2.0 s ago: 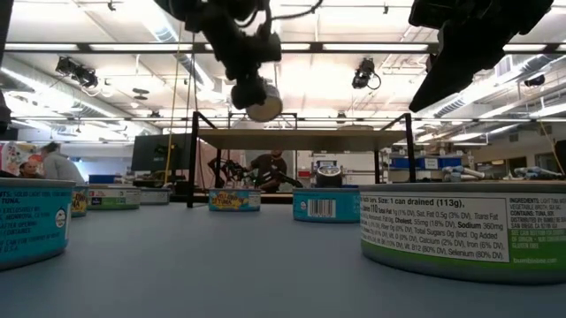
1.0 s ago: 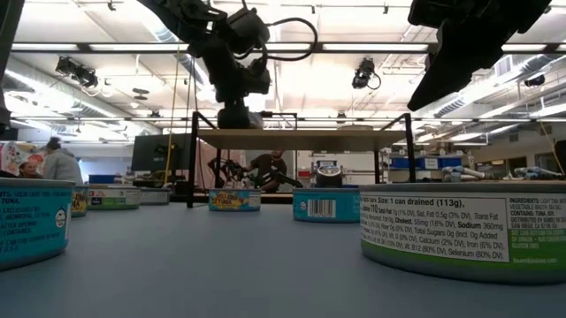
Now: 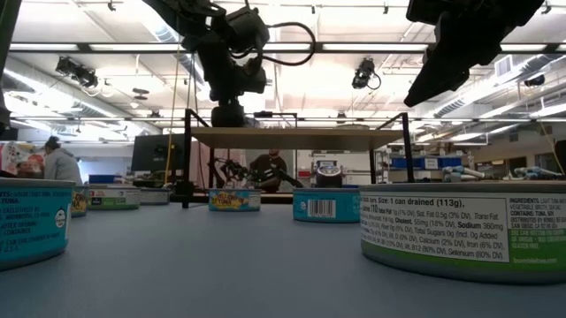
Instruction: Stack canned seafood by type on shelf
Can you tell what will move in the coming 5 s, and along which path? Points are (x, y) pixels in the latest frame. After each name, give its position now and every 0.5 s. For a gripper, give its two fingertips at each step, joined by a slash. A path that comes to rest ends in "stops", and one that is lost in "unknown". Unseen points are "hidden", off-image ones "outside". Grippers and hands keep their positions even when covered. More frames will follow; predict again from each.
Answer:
robot's left gripper: (236, 126)/(236, 139) (238, 118)/(238, 131) (260, 108)/(261, 109) (269, 82)/(269, 82) (230, 139)/(230, 139) (227, 143)/(227, 143) (231, 143)/(231, 143) (237, 136)/(237, 136) (249, 113)/(249, 113) (241, 106)/(241, 106) (239, 104)/(239, 104)
robot's right gripper: (414, 95)/(409, 104) (415, 94)/(410, 104) (415, 95)/(410, 104) (408, 94)/(404, 99) (377, 124)/(377, 124) (360, 137)/(360, 137) (354, 122)/(354, 122) (337, 97)/(337, 97) (329, 84)/(329, 85) (323, 76)/(323, 76) (320, 59)/(320, 59)

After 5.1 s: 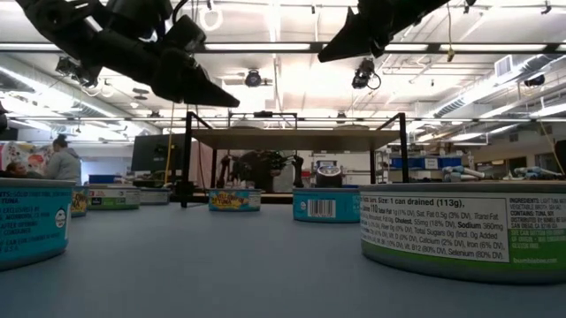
robot's left gripper: (239, 103)/(239, 103) (239, 102)/(239, 102) (242, 94)/(242, 94) (244, 93)/(244, 93) (243, 84)/(243, 84) (244, 92)/(244, 92) (242, 89)/(242, 89) (225, 93)/(225, 93) (179, 119)/(179, 119) (116, 111)/(115, 110) (37, 125)/(36, 125)
robot's right gripper: (320, 59)/(320, 59) (321, 68)/(321, 68) (312, 60)/(313, 60) (300, 75)/(300, 75) (311, 76)/(311, 76) (330, 101)/(330, 101) (330, 105)/(330, 105) (314, 93)/(314, 93) (314, 96)/(314, 96) (329, 76)/(329, 76) (348, 64)/(348, 65)

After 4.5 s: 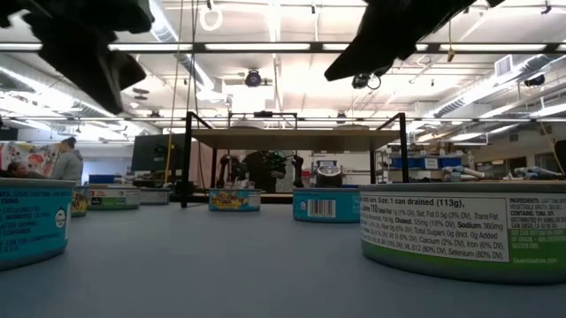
blue yellowfin tuna can: (51, 201) (51, 201) (51, 201) (51, 201) (51, 201) (51, 201) (51, 201) (53, 202) (66, 203) (88, 203) (88, 203)
robot's left gripper: (116, 111)/(115, 110) (37, 125)/(36, 125) (31, 169)/(15, 170) (28, 190)/(8, 194) (27, 190)/(7, 194) (29, 184)/(18, 185) (26, 184)/(6, 185) (39, 182)/(11, 186) (44, 186)/(38, 187) (83, 156)/(83, 156) (75, 143)/(75, 143)
robot's right gripper: (329, 76)/(329, 76) (348, 64)/(348, 65) (347, 66)/(346, 66) (348, 68)/(348, 68) (348, 68)/(347, 68) (347, 67)/(347, 67) (346, 68)/(345, 68) (346, 68)/(345, 68) (344, 68)/(343, 69) (343, 67)/(343, 67) (340, 57)/(340, 58)

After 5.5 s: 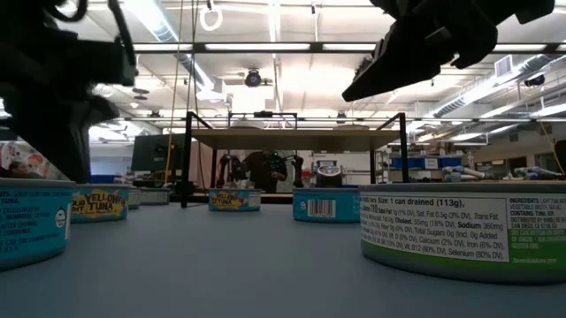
blue yellowfin tuna can: (88, 203) (133, 203) (138, 203) (138, 203) (138, 203) (138, 203) (138, 203) (128, 202) (135, 187) (162, 161) (200, 142)
robot's left gripper: (84, 184)/(84, 184) (159, 182)/(159, 182) (168, 128)/(168, 128) (106, 122)/(103, 122) (114, 126)/(94, 128) (108, 164)/(83, 172) (110, 196)/(91, 207) (106, 196)/(105, 196) (116, 176)/(115, 176) (144, 128)/(144, 128) (196, 114)/(196, 114)
robot's right gripper: (346, 98)/(346, 98) (347, 99)/(346, 99) (340, 96)/(340, 96) (338, 97)/(338, 97) (335, 100)/(335, 100) (336, 100)/(335, 100) (336, 100)/(335, 100) (336, 99)/(336, 99) (340, 93)/(339, 94) (316, 97)/(315, 98) (276, 120)/(273, 98)

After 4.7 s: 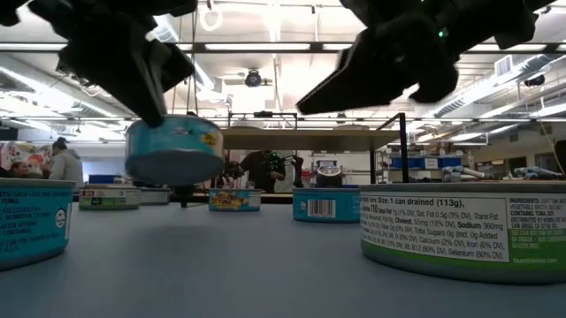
blue yellowfin tuna can: (174, 150) (217, 136) (235, 127) (244, 123) (244, 119) (242, 114) (254, 135) (261, 132) (262, 92) (267, 75) (278, 89)
robot's left gripper: (163, 122)/(163, 122) (217, 101)/(217, 101) (238, 89)/(238, 89) (248, 83)/(248, 83) (250, 76)/(250, 76) (268, 65)/(264, 53) (247, 65)/(236, 42) (220, 70)/(211, 49) (218, 73)/(210, 54) (220, 69)/(214, 51) (225, 77)/(221, 60)
robot's right gripper: (301, 112)/(299, 109) (264, 124)/(261, 89) (272, 131)/(265, 92) (271, 131)/(266, 96) (267, 121)/(265, 99) (269, 122)/(267, 101) (281, 142)/(278, 121) (284, 147)/(279, 126) (269, 113)/(264, 94) (284, 68)/(280, 52) (294, 95)/(291, 82)

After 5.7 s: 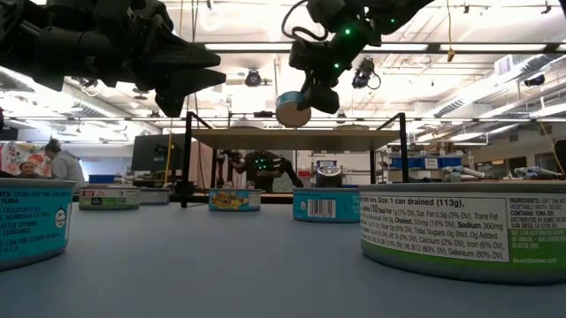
blue yellowfin tuna can: (294, 110) (296, 117) (296, 118) (302, 124) (300, 130) (299, 130) (296, 130) stops
robot's right gripper: (299, 108)/(300, 99) (302, 114)/(302, 107) (302, 116)/(303, 109) (300, 119)/(302, 112) (295, 113)/(297, 107) (314, 122)/(314, 122) (306, 127)/(306, 127) (327, 105)/(327, 105) (344, 121)/(344, 121) (345, 130)/(345, 130) (342, 125)/(342, 125)

